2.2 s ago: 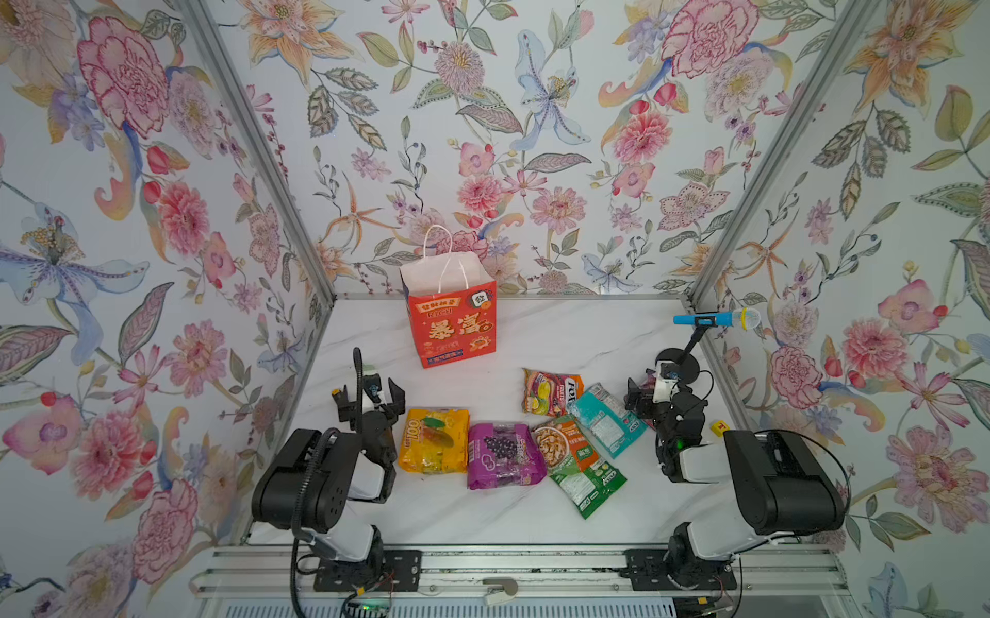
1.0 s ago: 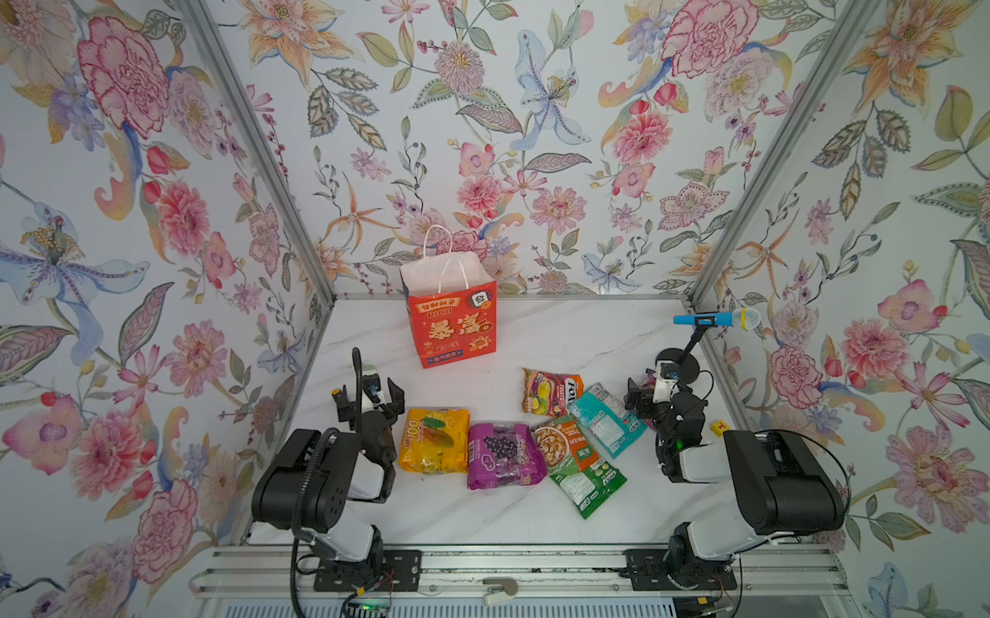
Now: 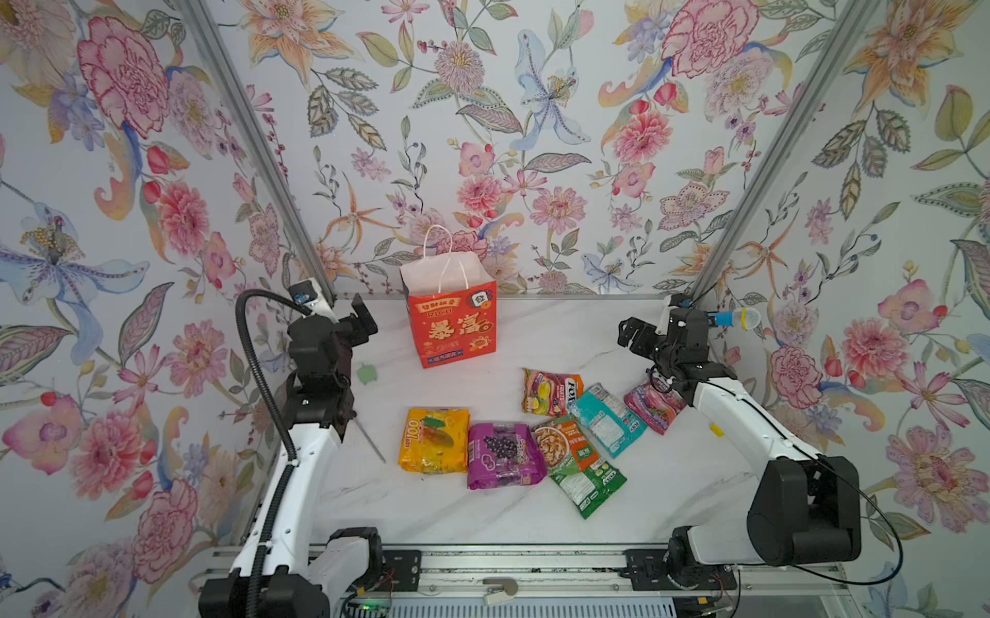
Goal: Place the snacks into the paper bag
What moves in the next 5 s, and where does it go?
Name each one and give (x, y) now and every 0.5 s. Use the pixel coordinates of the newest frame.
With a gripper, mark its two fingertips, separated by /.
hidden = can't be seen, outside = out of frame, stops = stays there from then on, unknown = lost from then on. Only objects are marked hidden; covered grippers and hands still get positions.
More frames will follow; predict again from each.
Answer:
red paper bag: (452, 309) (452, 309) (452, 309) (452, 309) (452, 309) (446, 321) (442, 331) stops
robot's left gripper: (315, 312)/(359, 297) (364, 278)/(398, 272) (389, 268)/(420, 265) (388, 282)/(411, 281) (395, 284)/(411, 284) (401, 296)/(404, 296) (391, 305)/(395, 304) (357, 284)/(394, 280) (386, 262)/(419, 271) (382, 262)/(416, 274) (383, 268)/(417, 281)
robot's right gripper: (622, 325)/(655, 338) (602, 347)/(637, 356) (599, 350)/(634, 357) (597, 350)/(632, 356) (593, 351)/(628, 357) (590, 351)/(624, 357) (551, 334)/(584, 336) (519, 329)/(550, 330) (569, 338)/(599, 346) (576, 342)/(605, 351) (554, 345)/(583, 353)

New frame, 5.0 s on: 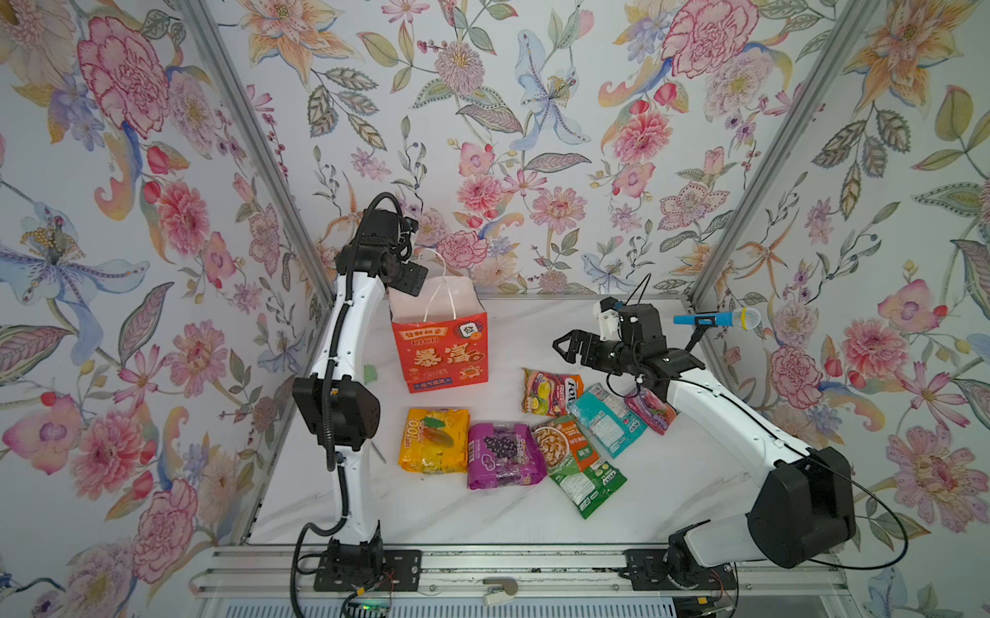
red paper bag: (439, 334) (439, 334) (439, 334) (442, 336) (445, 339) (440, 337) (439, 337) (437, 333) (434, 320) stops
robot's left gripper: (383, 268)/(417, 281) (387, 275)/(414, 285) (399, 283)/(411, 288) (402, 290)/(405, 291) (394, 305)/(398, 305) (373, 307)/(404, 306) (376, 271)/(412, 275) (396, 291)/(416, 295) (403, 291)/(407, 291) stops
robot's right gripper: (554, 345)/(583, 353) (537, 337)/(565, 344) (538, 336)/(565, 343) (541, 333)/(567, 340) (542, 333)/(569, 340) (544, 338)/(569, 345) (544, 337)/(570, 345) (546, 337)/(572, 345) (545, 340)/(572, 347) (525, 394)/(546, 394) (533, 446)/(551, 444)

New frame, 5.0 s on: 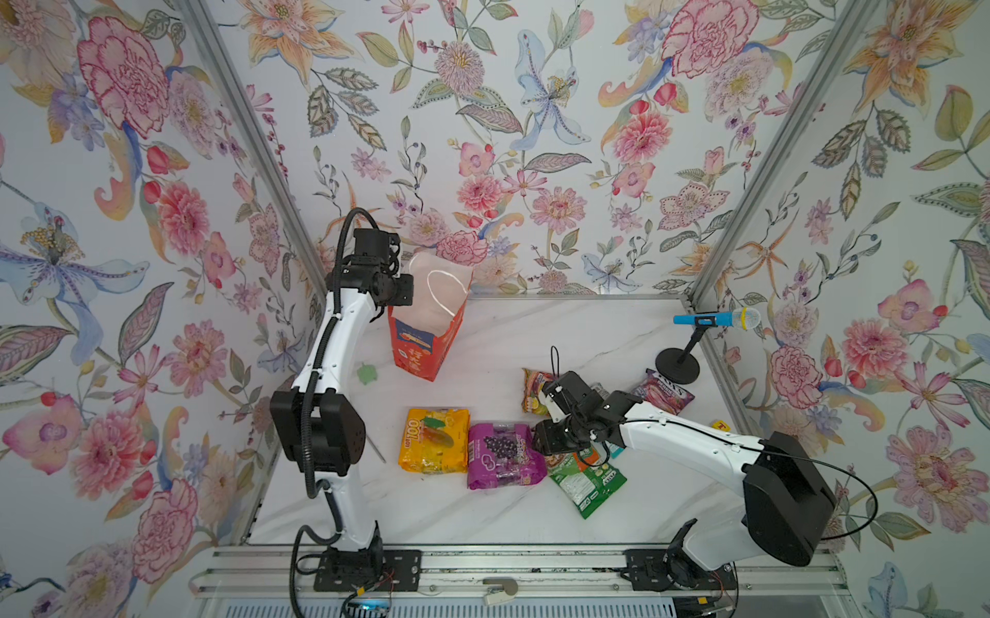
red paper bag: (430, 314) (431, 323) (428, 326) (434, 324) (439, 324) (443, 327) (448, 330) (449, 334) (446, 337) stops
purple grape snack pouch: (504, 456) (504, 455) (498, 443) (498, 360) (502, 282) (486, 245) (490, 226) (474, 236) (448, 257) (451, 258) (450, 266)
robot's left gripper: (399, 292)/(403, 292) (399, 300)/(409, 300) (395, 303)/(414, 303) (401, 294)/(415, 294) (411, 292)/(419, 291) (416, 290)/(423, 290) (422, 295)/(427, 294) (423, 292)/(428, 291) (419, 293)/(424, 293) (412, 298)/(416, 297) (413, 300)/(418, 299)
robot's right gripper: (533, 447)/(551, 445) (530, 450)/(539, 449) (526, 427)/(527, 427) (515, 342)/(516, 342) (496, 251)/(496, 251) (476, 205)/(477, 205) (497, 183)/(498, 183) (469, 208)/(470, 208) (441, 231)/(442, 231) (447, 229)/(447, 229) (449, 235)/(450, 235)

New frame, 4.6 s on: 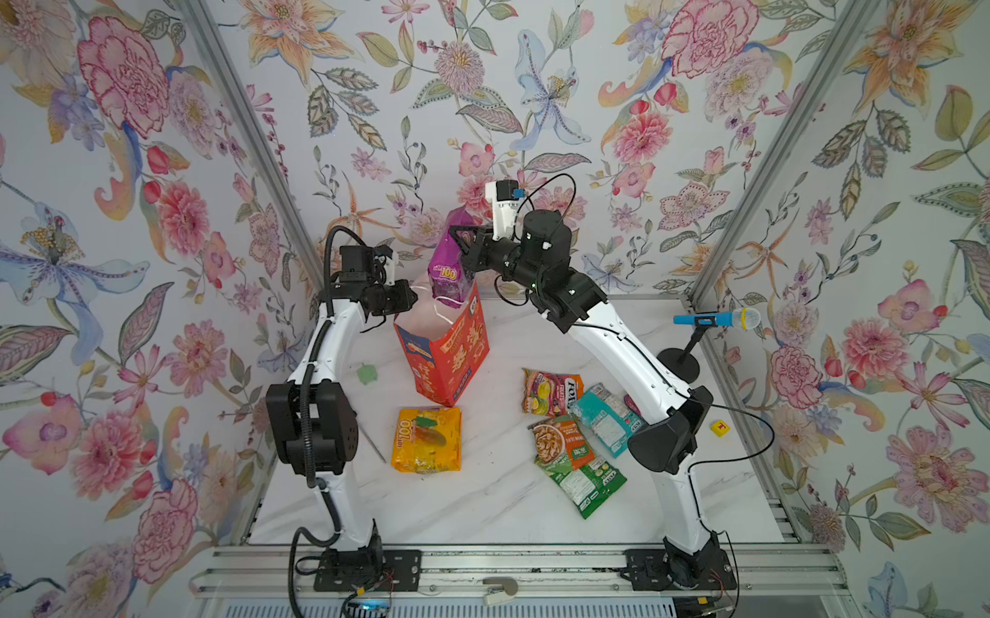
purple grape snack pouch: (452, 256) (450, 269) (442, 276) (429, 282) (427, 305) (436, 325) (440, 343) (441, 352) stops
robot's right gripper: (450, 228)/(451, 228) (448, 243)/(448, 243) (436, 236)/(436, 236) (425, 251)/(426, 251) (414, 280)/(415, 280) (434, 282)/(435, 282) (433, 281)/(444, 284) (450, 286)/(466, 288) (478, 375)/(496, 374) (464, 425)/(478, 425) (456, 422)/(467, 422)

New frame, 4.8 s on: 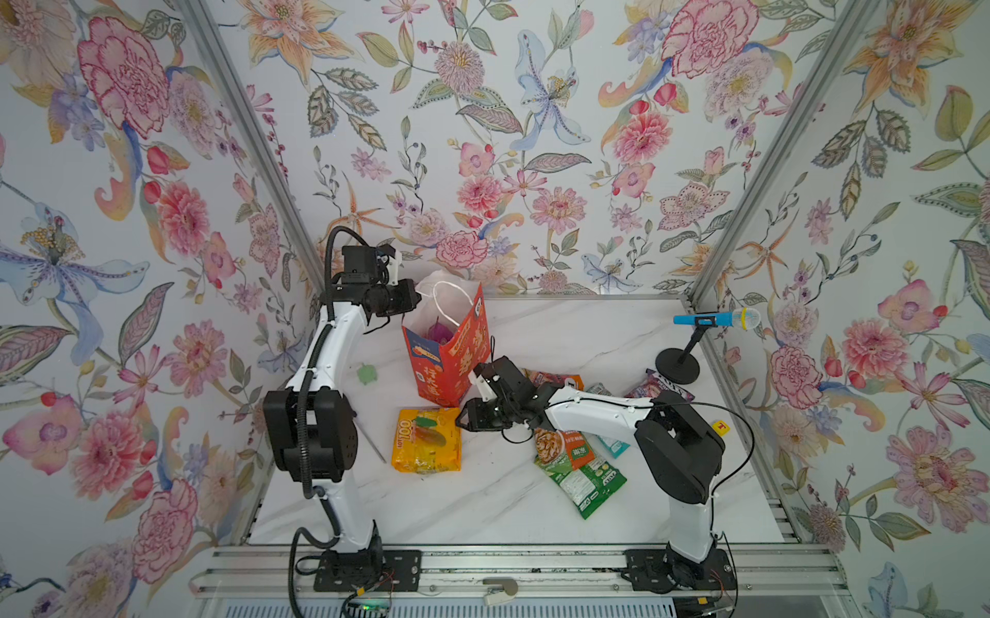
yellow mango snack pouch: (427, 440) (427, 440) (427, 440) (427, 440) (427, 440) (427, 440) (449, 421) (485, 379) (513, 324) (494, 278) (463, 266)
robot's right gripper: (456, 423)/(469, 423) (456, 420)/(466, 421) (463, 423)/(468, 424) (463, 424)/(473, 425) (448, 422)/(460, 423) (450, 429)/(460, 430) (460, 418)/(460, 418) (486, 364)/(486, 364) (522, 314)/(523, 314) (512, 260)/(512, 260) (464, 239)/(465, 239)

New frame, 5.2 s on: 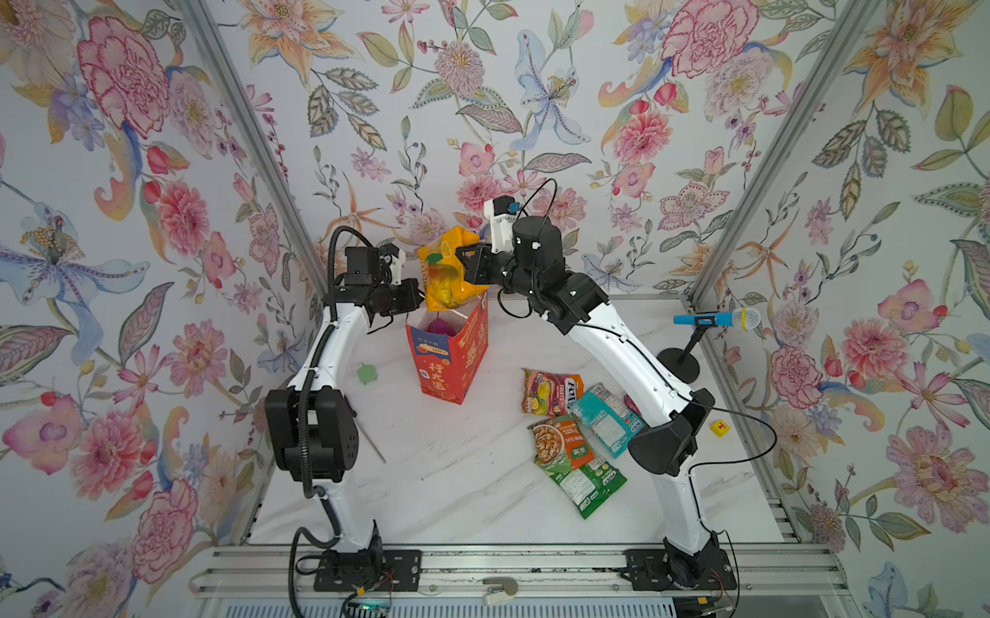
yellow mango snack pouch: (450, 270) (453, 278) (445, 270) (455, 284) (463, 295) (459, 334) stops
robot's right gripper: (457, 250)/(458, 250) (456, 257)/(457, 257) (448, 242)/(448, 242) (458, 262)/(459, 262) (466, 271)/(467, 271) (454, 258)/(474, 260) (534, 296)/(559, 298) (580, 367)/(605, 374) (572, 381)/(594, 388) (568, 377)/(584, 382) (565, 383)/(566, 384)

